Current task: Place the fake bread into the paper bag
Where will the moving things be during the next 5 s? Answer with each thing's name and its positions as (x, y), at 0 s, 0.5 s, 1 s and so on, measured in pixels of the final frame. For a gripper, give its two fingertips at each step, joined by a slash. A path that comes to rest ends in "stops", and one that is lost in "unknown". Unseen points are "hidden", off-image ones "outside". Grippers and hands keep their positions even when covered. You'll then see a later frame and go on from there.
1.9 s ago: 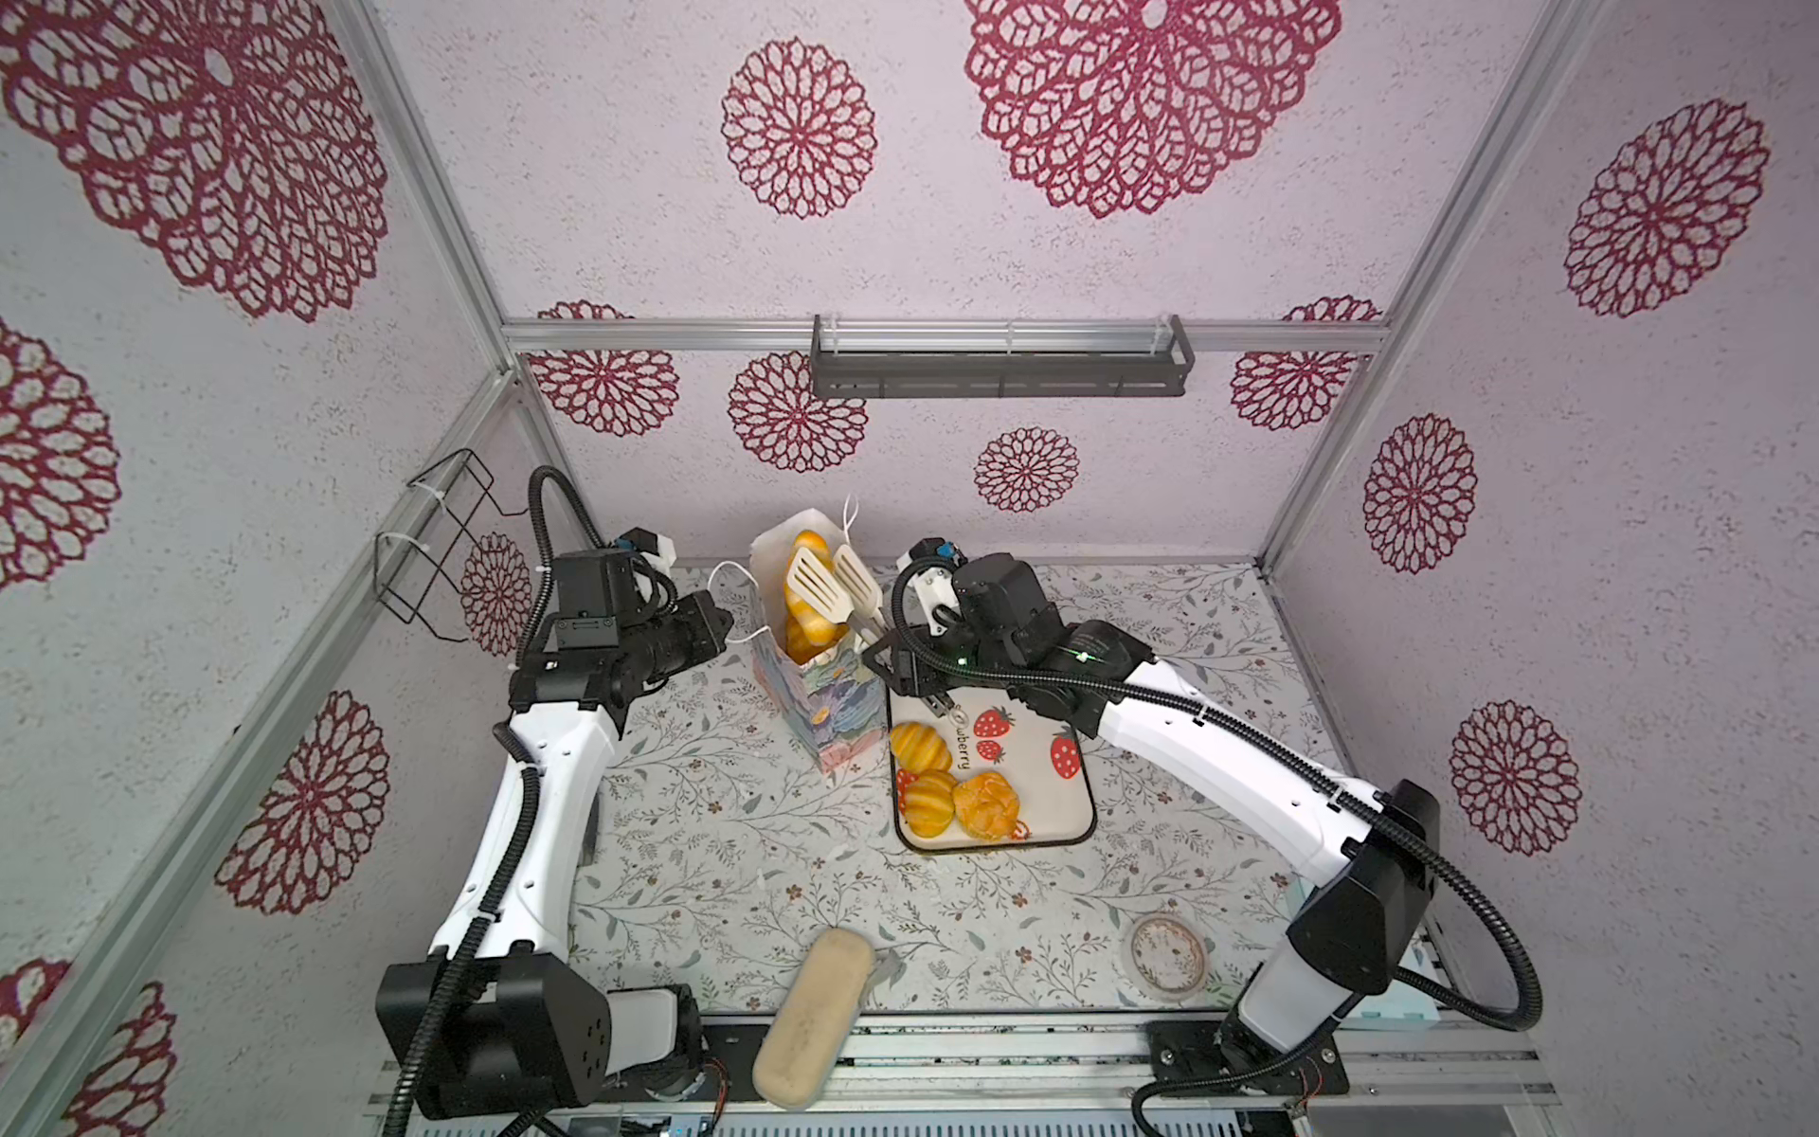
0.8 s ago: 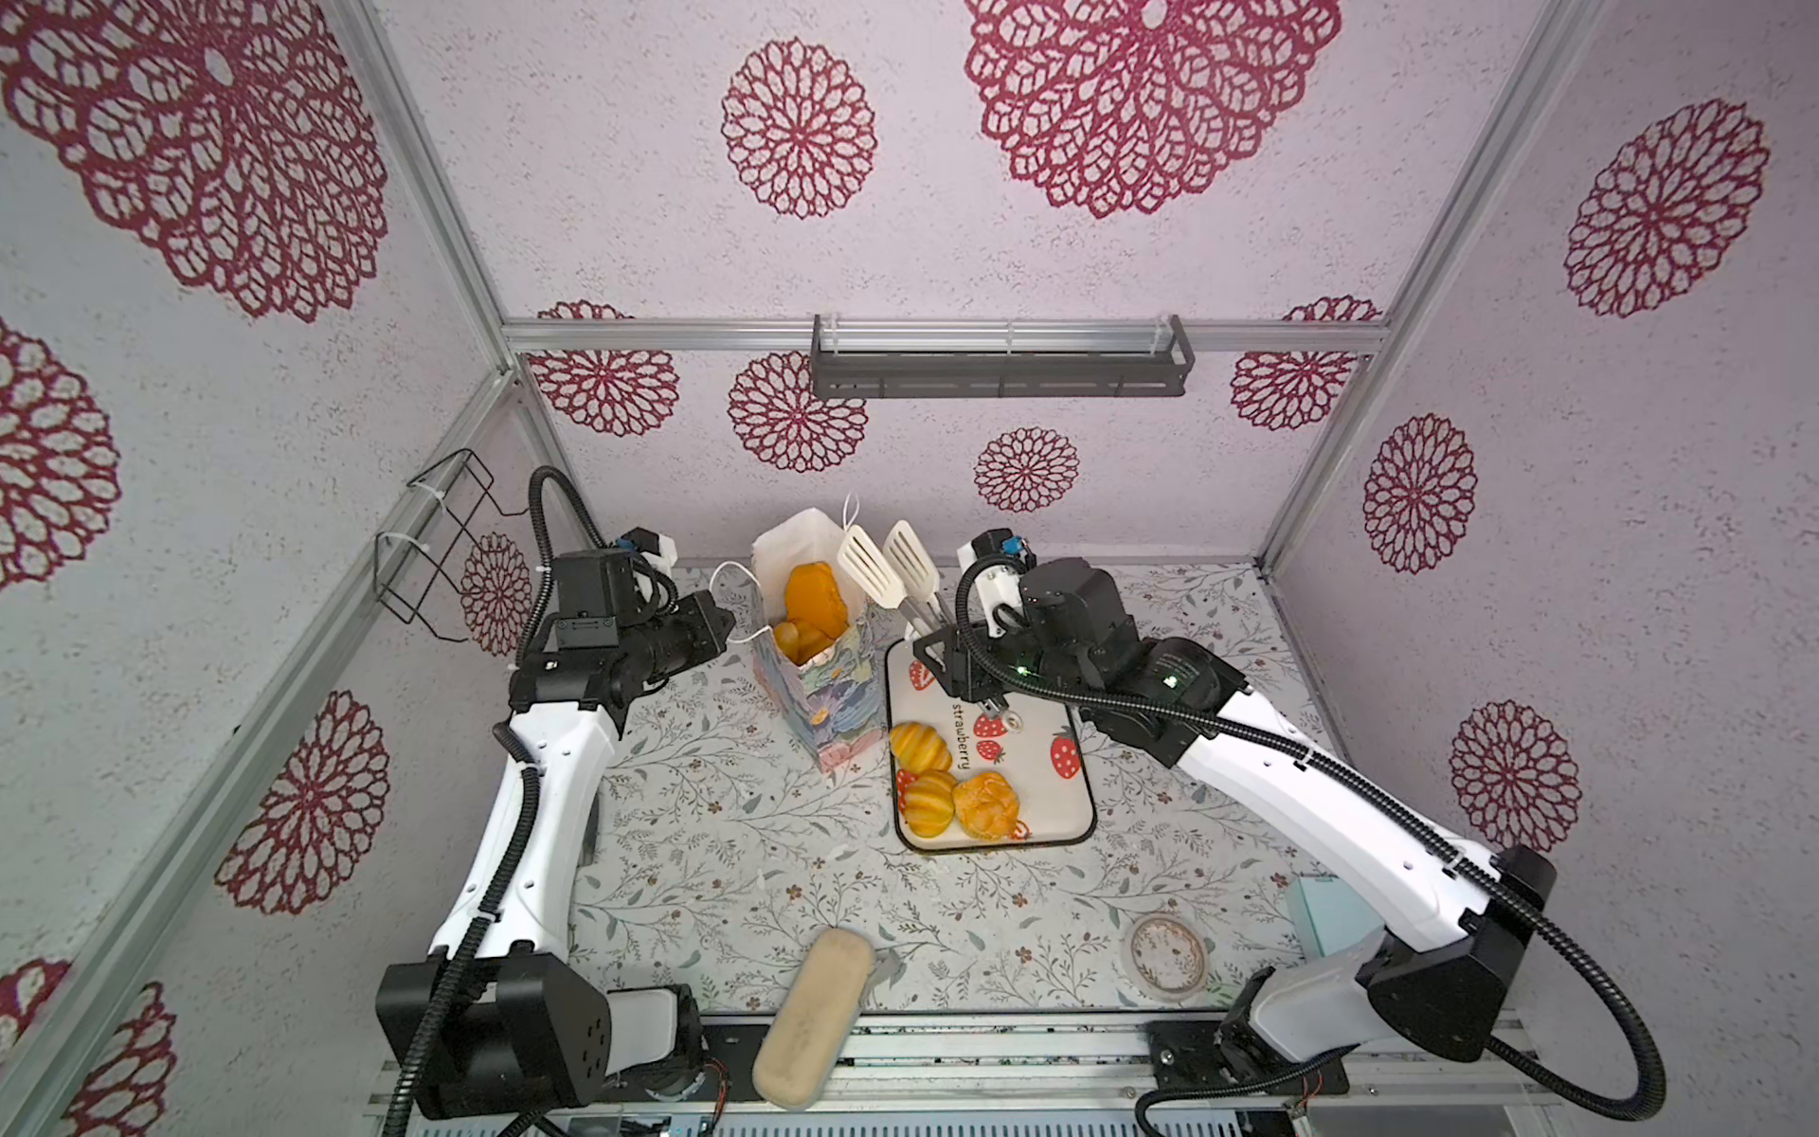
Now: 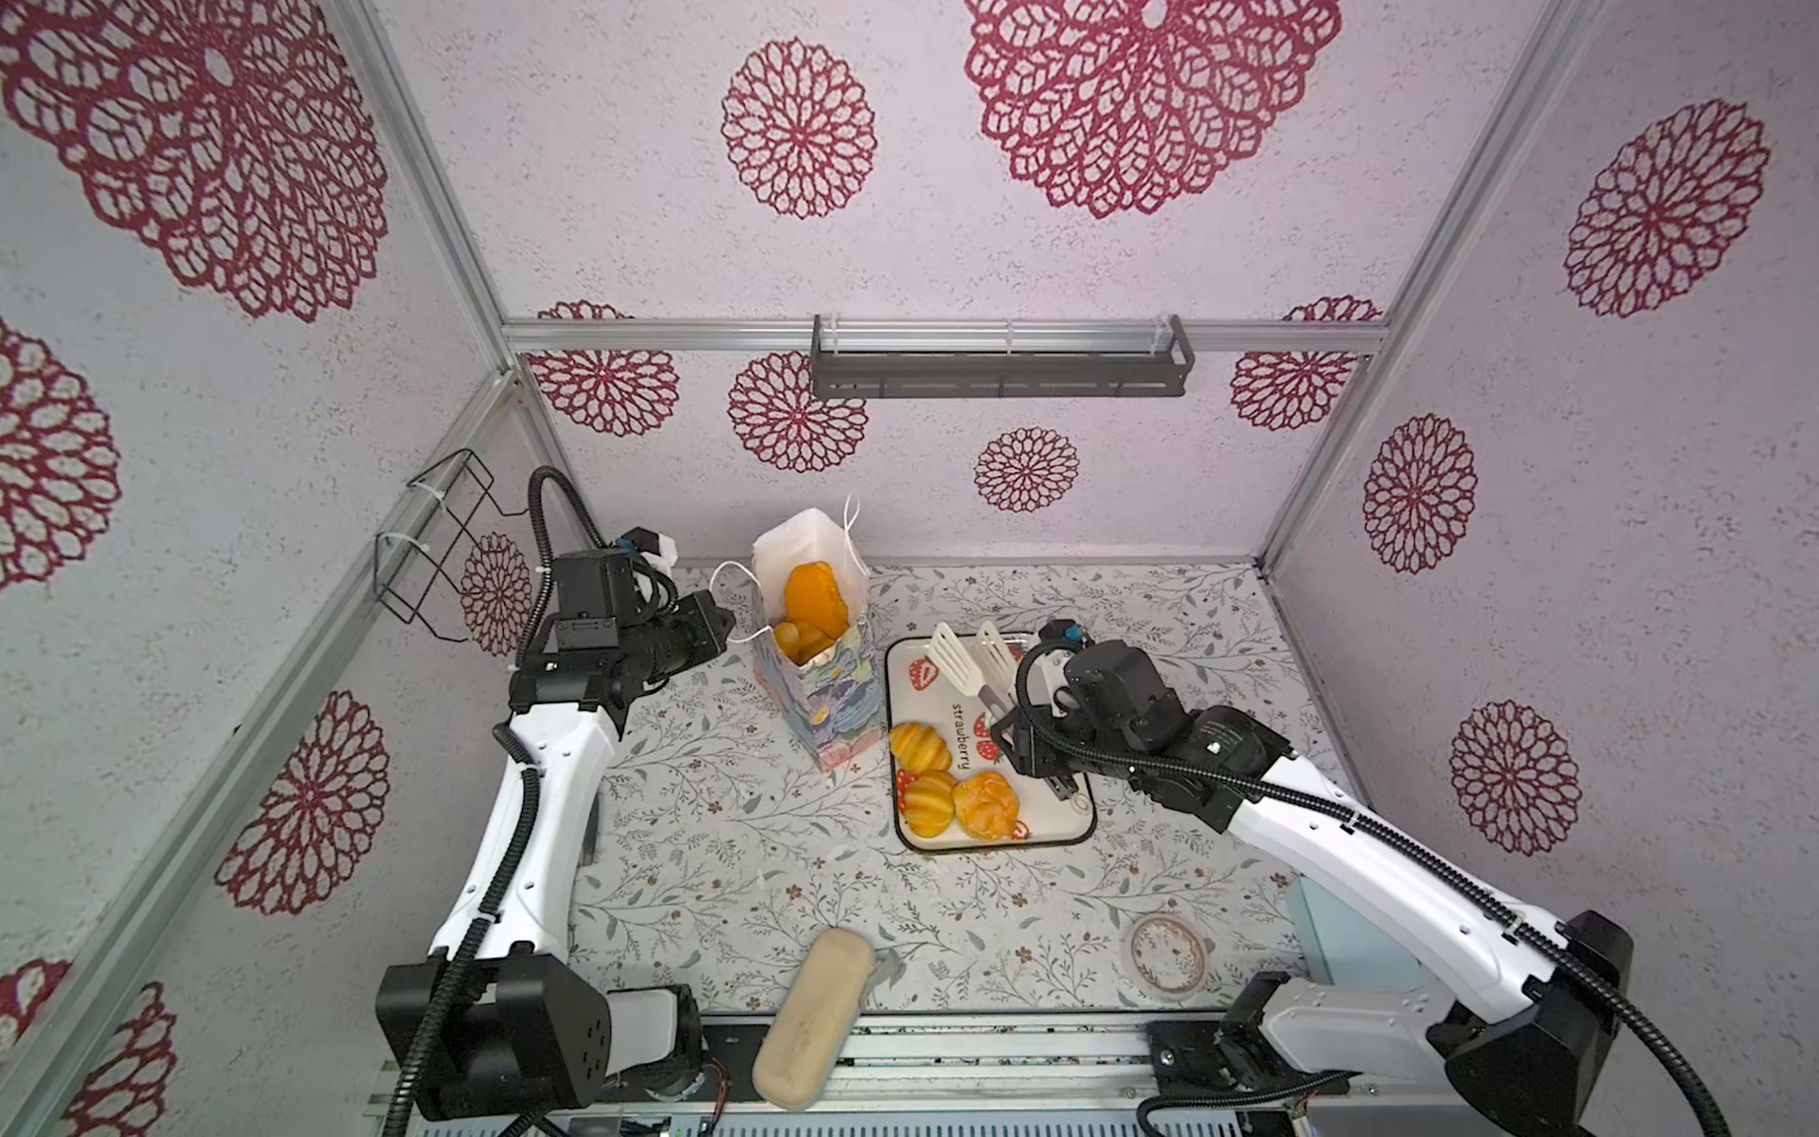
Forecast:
robot's right gripper: (993, 732)/(1027, 730) (1023, 798)/(1061, 796) (1039, 837)/(1080, 836) (1034, 850)/(1079, 848) (1027, 865)/(1073, 861) (1020, 874)/(1065, 868) (1024, 874)/(1065, 869) (1029, 870)/(1067, 865) (1037, 866)/(1074, 861) stops

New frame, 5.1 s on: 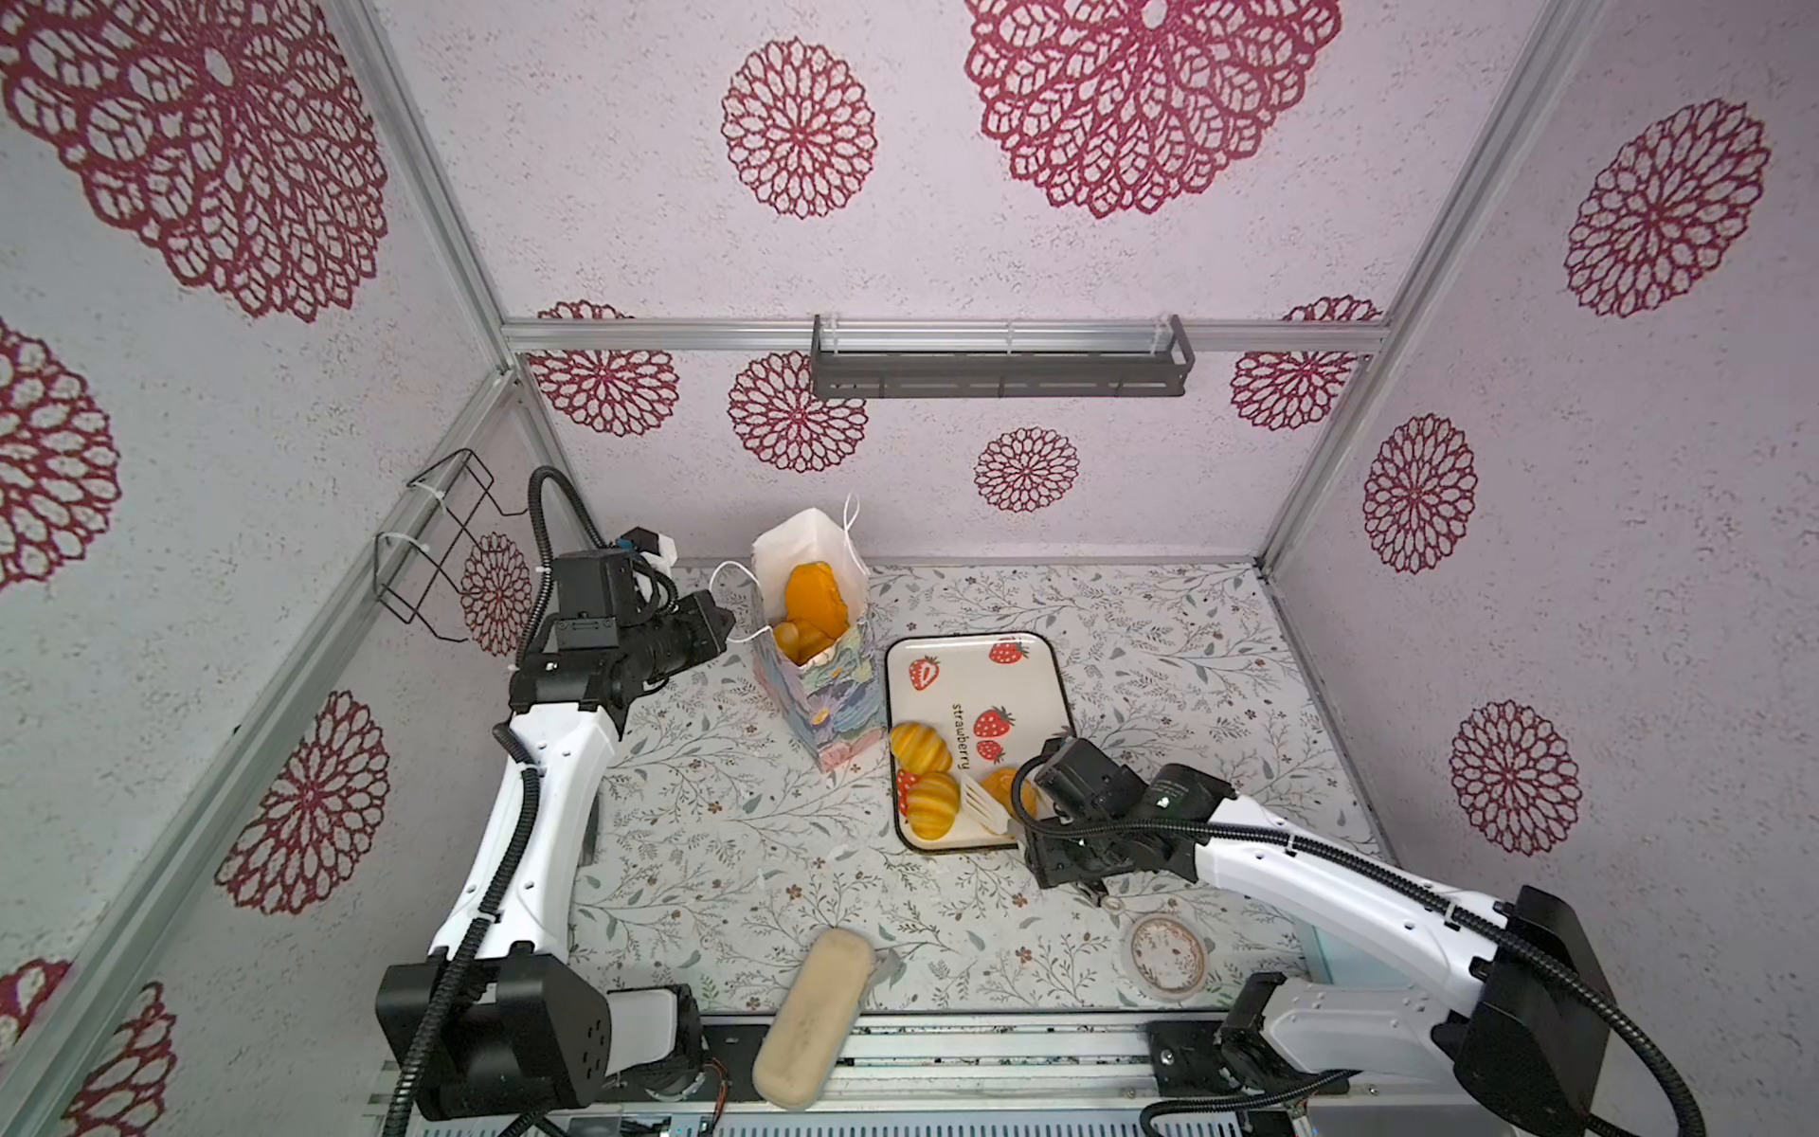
round orange bun: (1006, 793) (1006, 793) (1007, 792) (1008, 782) (993, 751) (971, 717) (954, 686) (936, 652) (915, 611) (900, 588) (870, 566)
robot's right gripper: (1029, 863)/(1078, 854) (1030, 865)/(1076, 857) (1035, 867)/(1077, 860) (1039, 859)/(1078, 852) (1024, 825)/(1062, 818) (1005, 795)/(1043, 788) (990, 766)/(1027, 758) (966, 727)/(1003, 719) (953, 695)/(991, 685) (942, 673)/(980, 663) (911, 653)/(949, 642)

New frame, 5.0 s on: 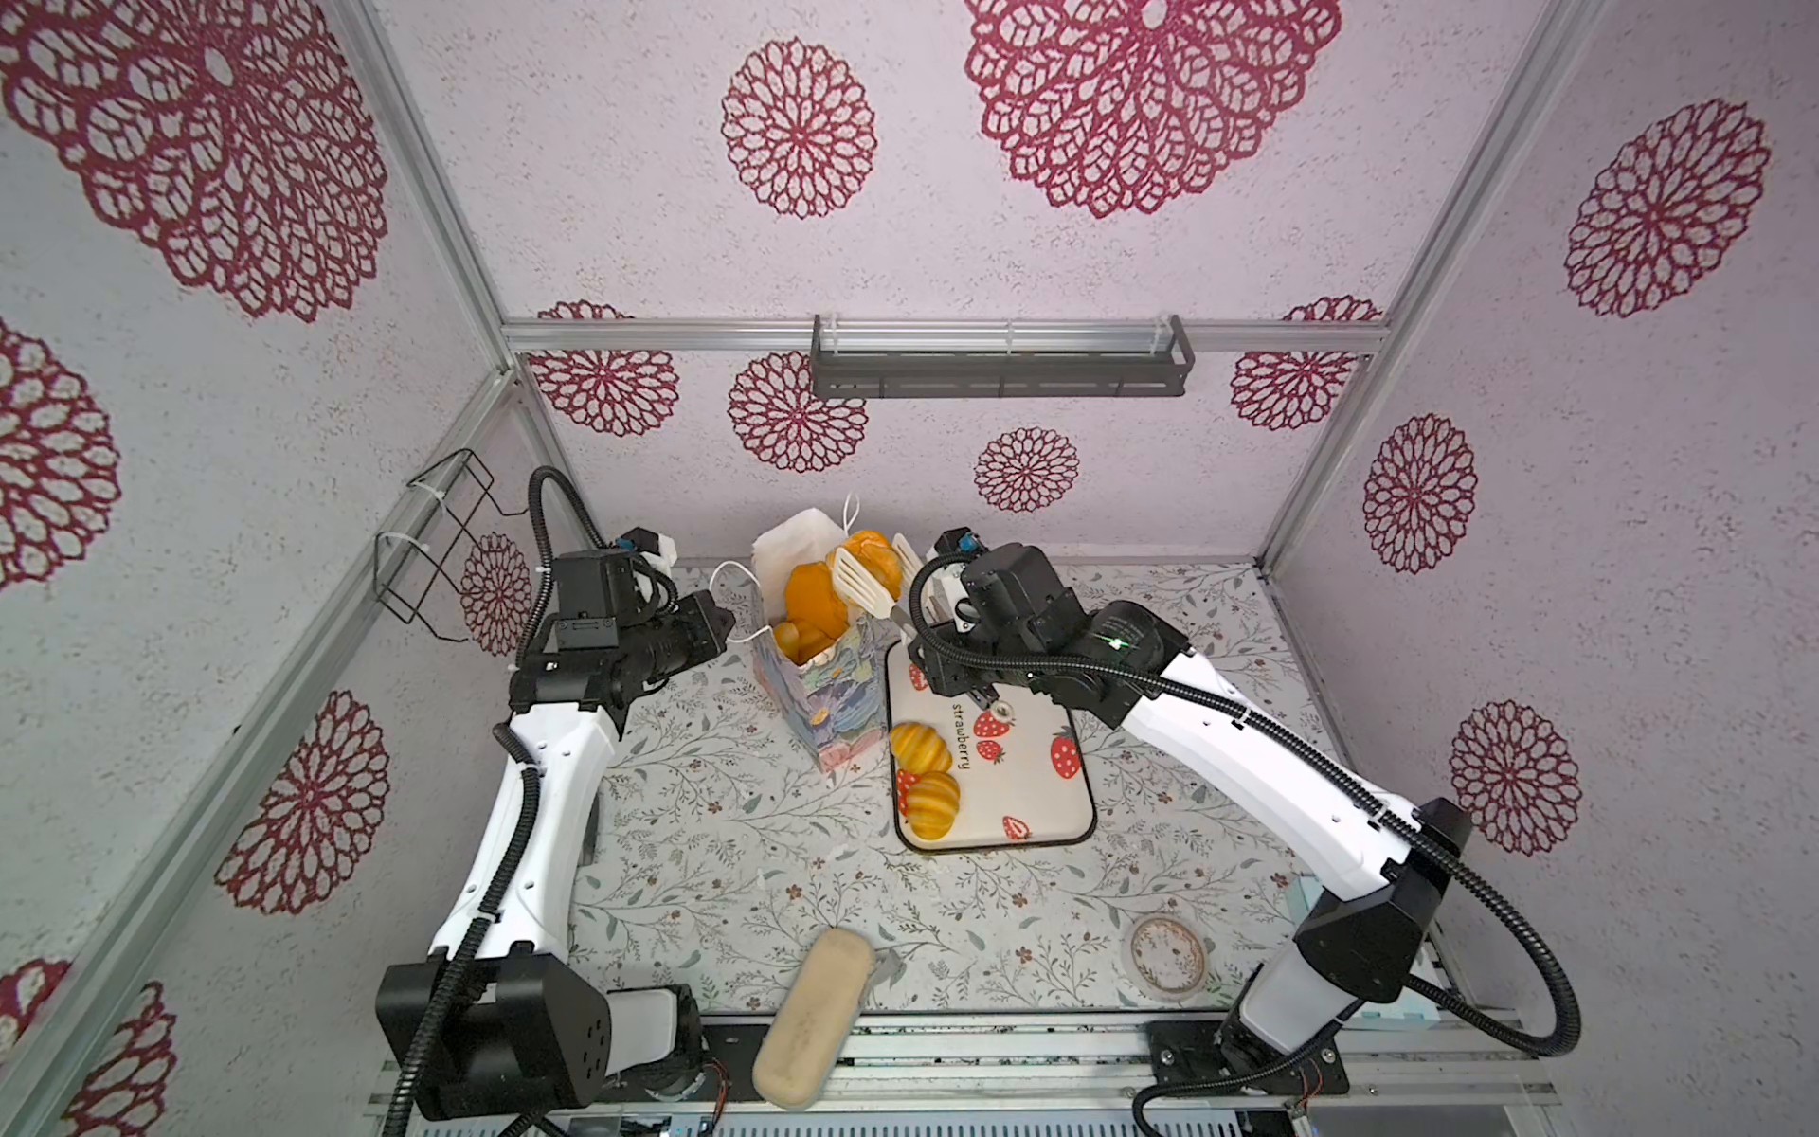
round orange bun: (870, 566) (832, 559) (811, 554) (804, 565) (828, 617) stops
robot's right gripper: (911, 653)/(949, 642) (875, 644)/(912, 631) (856, 638)/(892, 625) (840, 626)/(883, 611) (842, 625)/(885, 609) (881, 626)/(924, 610) (960, 677)/(1004, 665) (981, 729)/(1024, 720) (981, 762)/(1022, 753) (974, 775)/(1015, 767) (967, 783)/(1007, 774)

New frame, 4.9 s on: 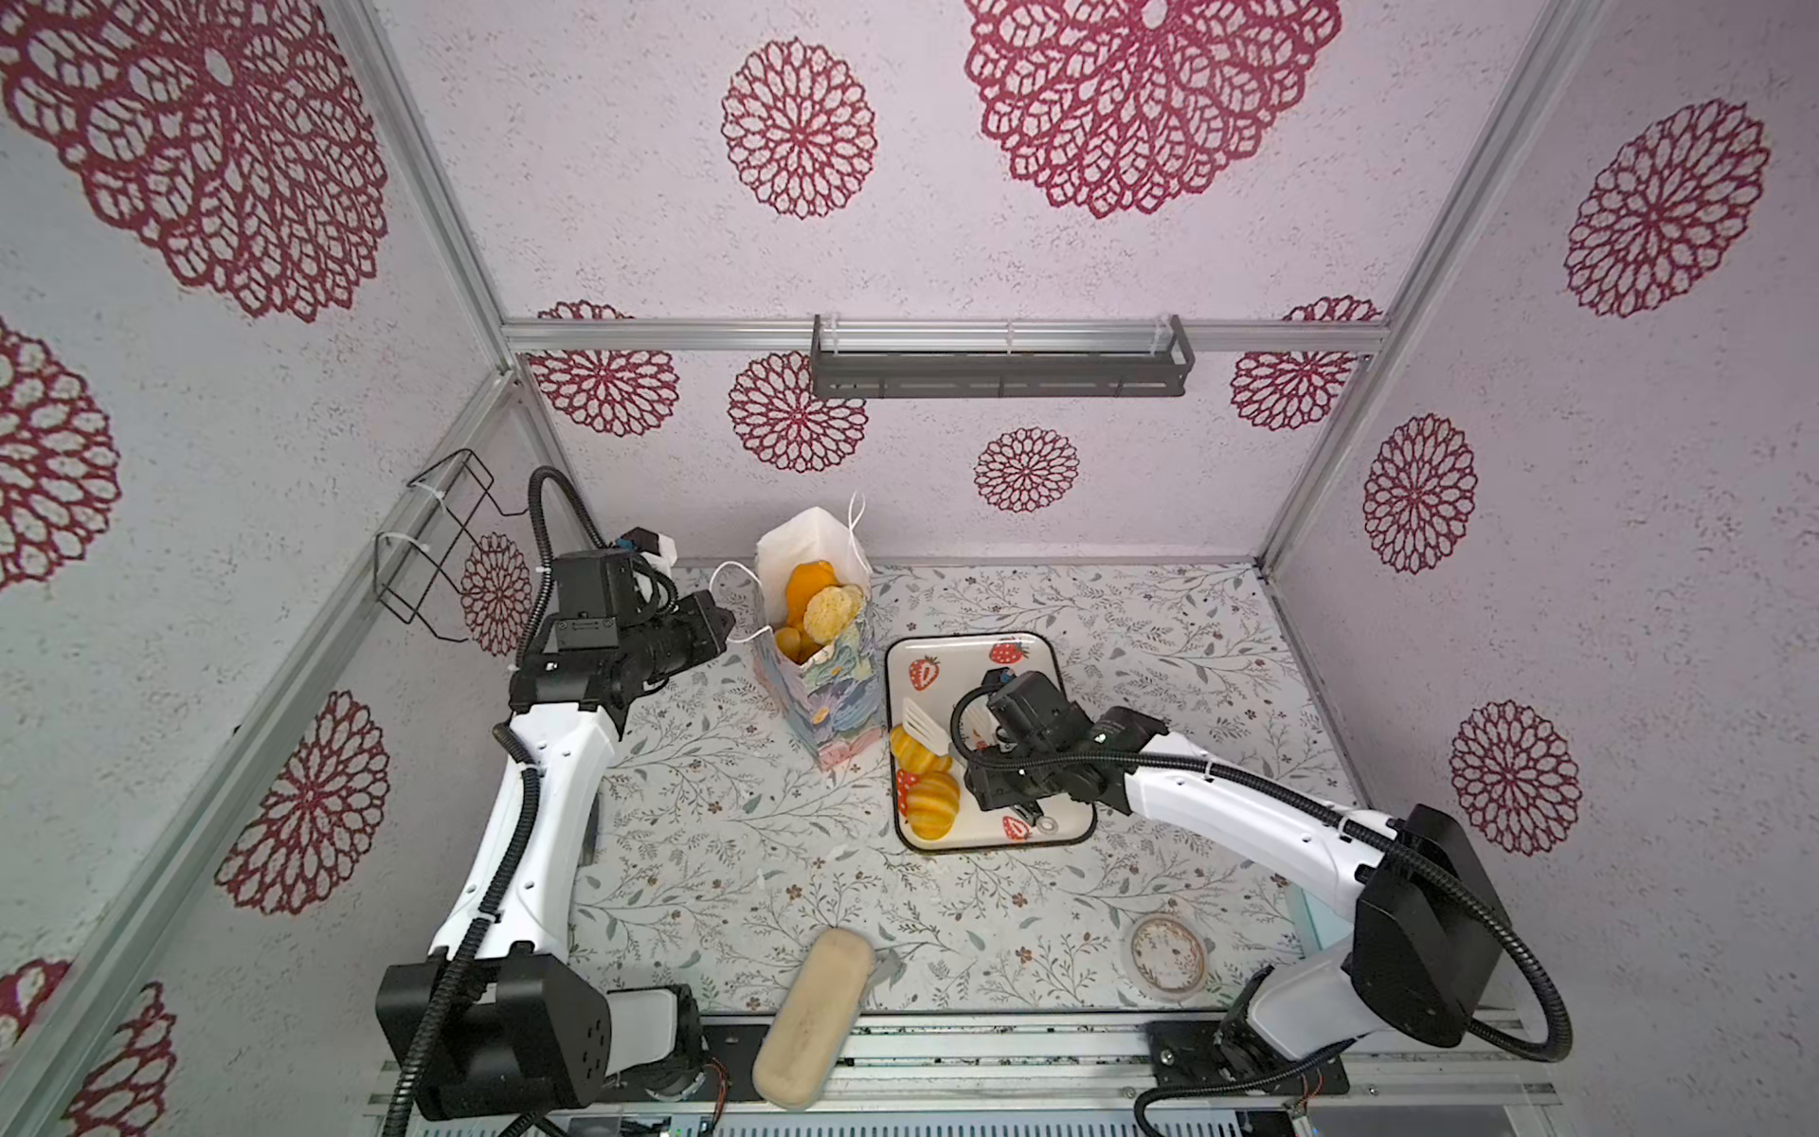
striped yellow bread roll: (918, 750) (918, 750) (918, 750) (921, 747) (923, 744) (926, 732) (935, 691) (938, 683) (938, 658) (938, 632) (933, 610)
robot's right gripper: (968, 782)/(1009, 773) (964, 788)/(1004, 780) (959, 798)/(998, 789) (955, 809)/(994, 798) (958, 805)/(990, 796) (965, 793)/(994, 785) (979, 770)/(1007, 764) (985, 760)/(1013, 755) (981, 736)/(1009, 731) (980, 713)/(1008, 709) (976, 697)/(1004, 694)

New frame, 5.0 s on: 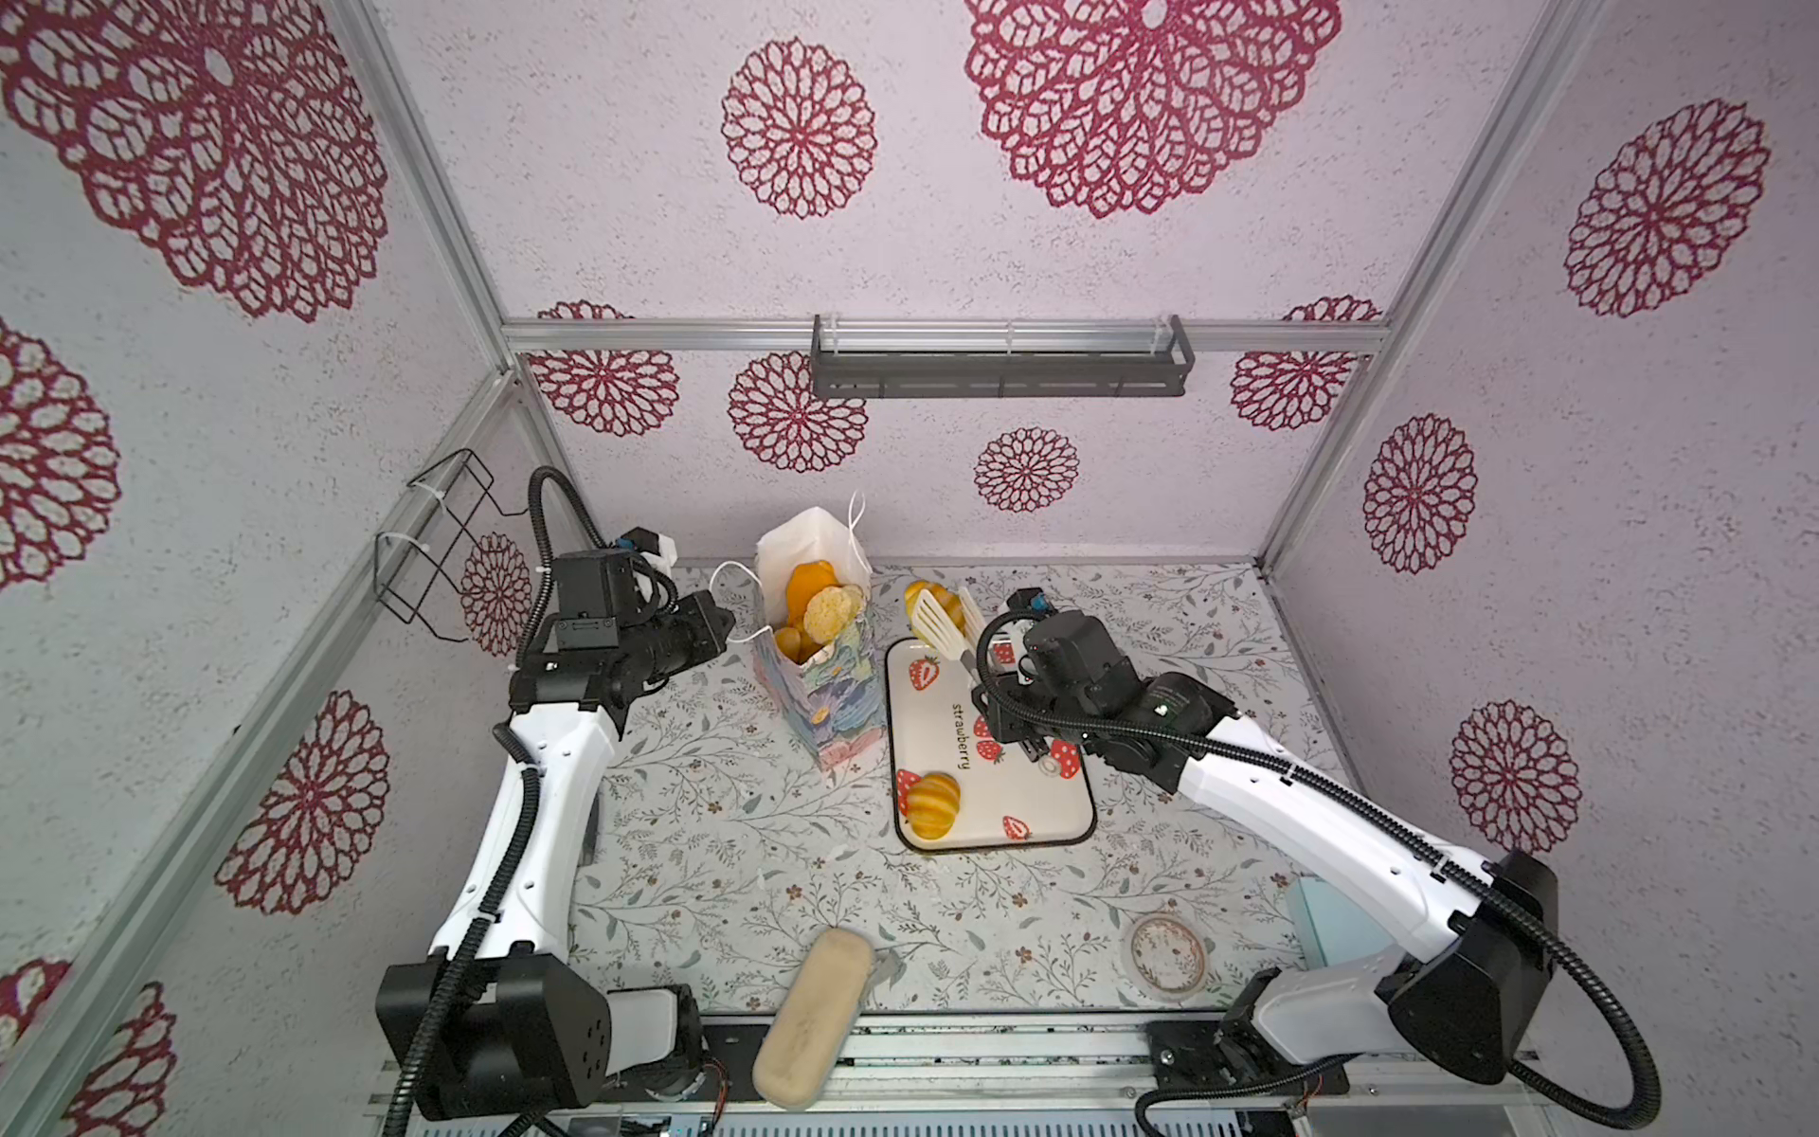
striped yellow bread roll: (932, 608) (907, 551) (838, 563) (821, 579) (807, 598) (805, 634) stops
robot's right gripper: (976, 696)/(1004, 692) (950, 654)/(978, 650) (895, 661)/(922, 653) (866, 670)/(895, 661) (861, 674)/(899, 661) (882, 679)/(920, 667) (925, 686)/(965, 674) (971, 727)/(1011, 719) (988, 769)/(1028, 762) (986, 809)/(1025, 803) (978, 837)/(1016, 831)

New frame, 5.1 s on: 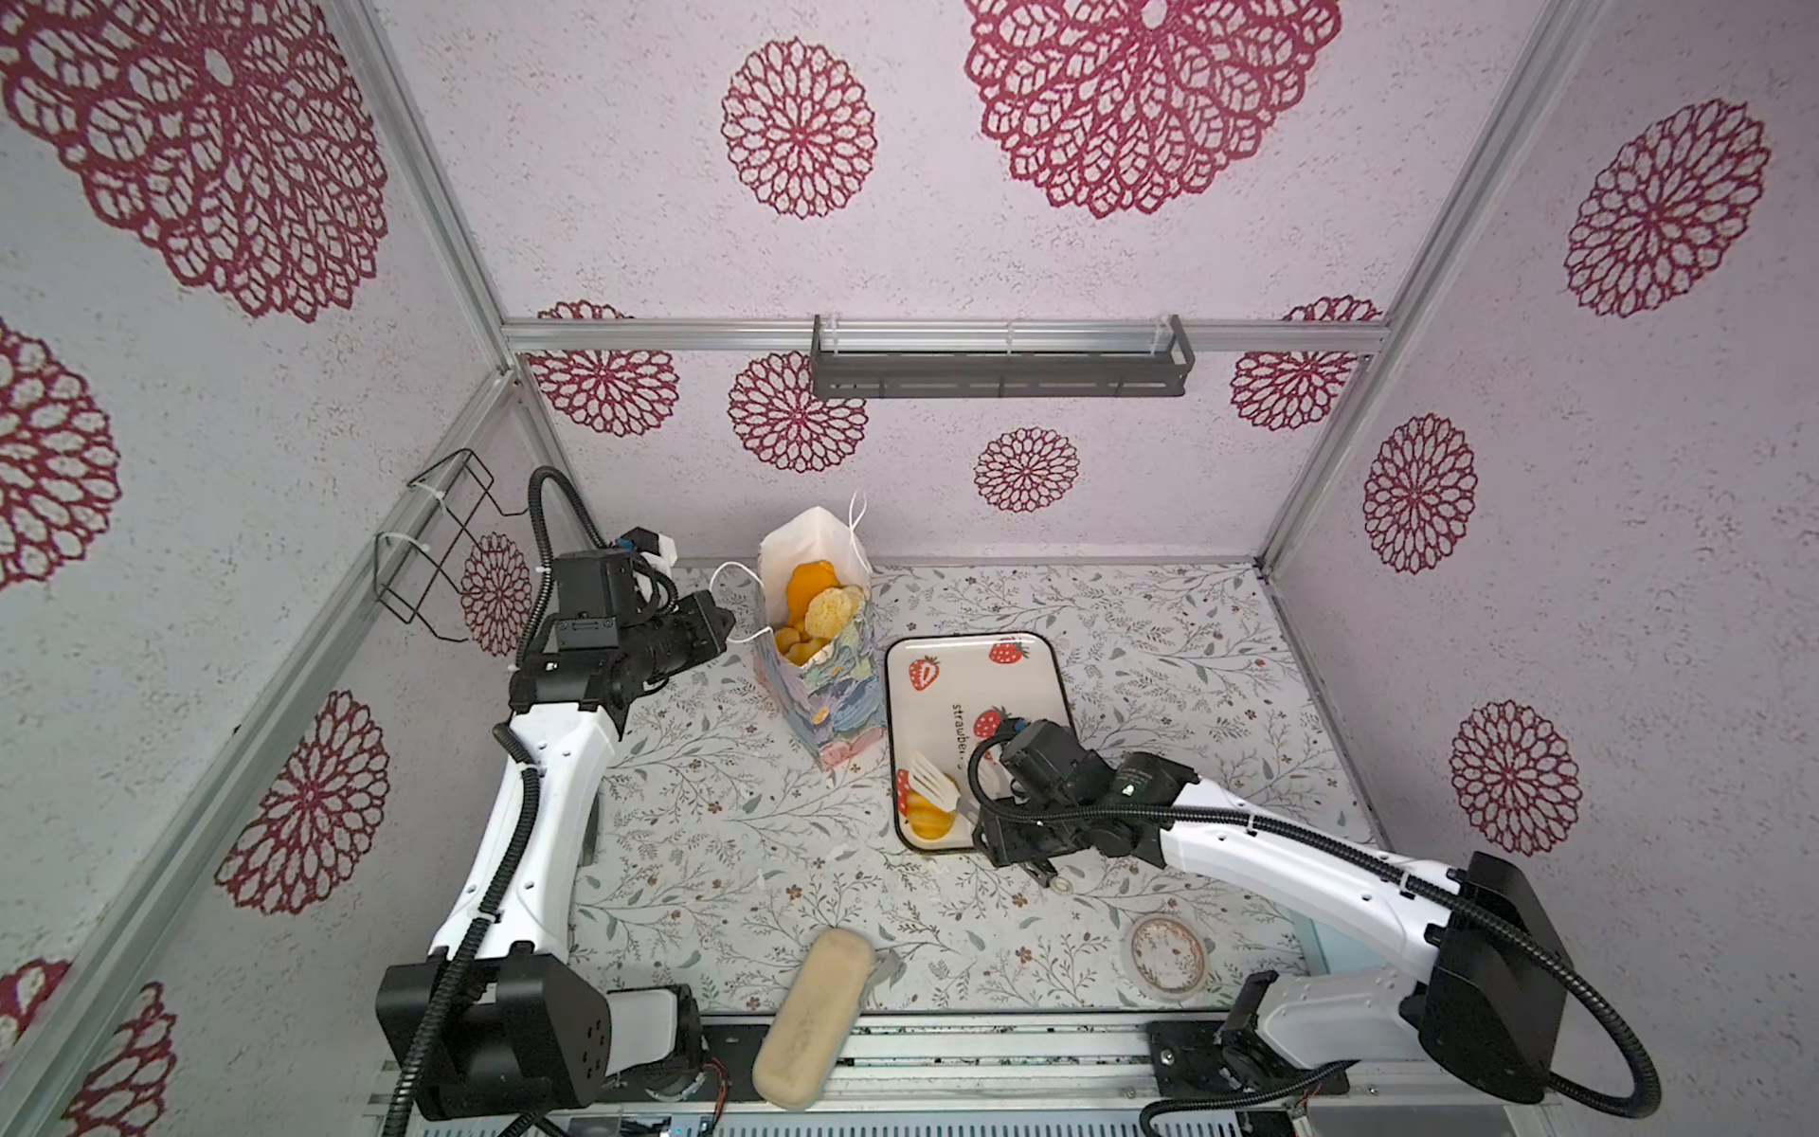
striped yellow bread roll: (929, 804) (929, 804) (929, 804) (932, 806) (934, 807) (937, 805) (940, 800) (946, 756) (949, 713) (941, 688) (935, 668)
robot's right gripper: (976, 841)/(1014, 835) (970, 854)/(1008, 848) (965, 865)/(1004, 858) (964, 861)/(1003, 851) (975, 861)/(1014, 848) (967, 861)/(1005, 847) (975, 853)/(1004, 842) (986, 817)/(1014, 809) (989, 785)/(1018, 779) (981, 764)/(1009, 758) (971, 727)/(1000, 719)

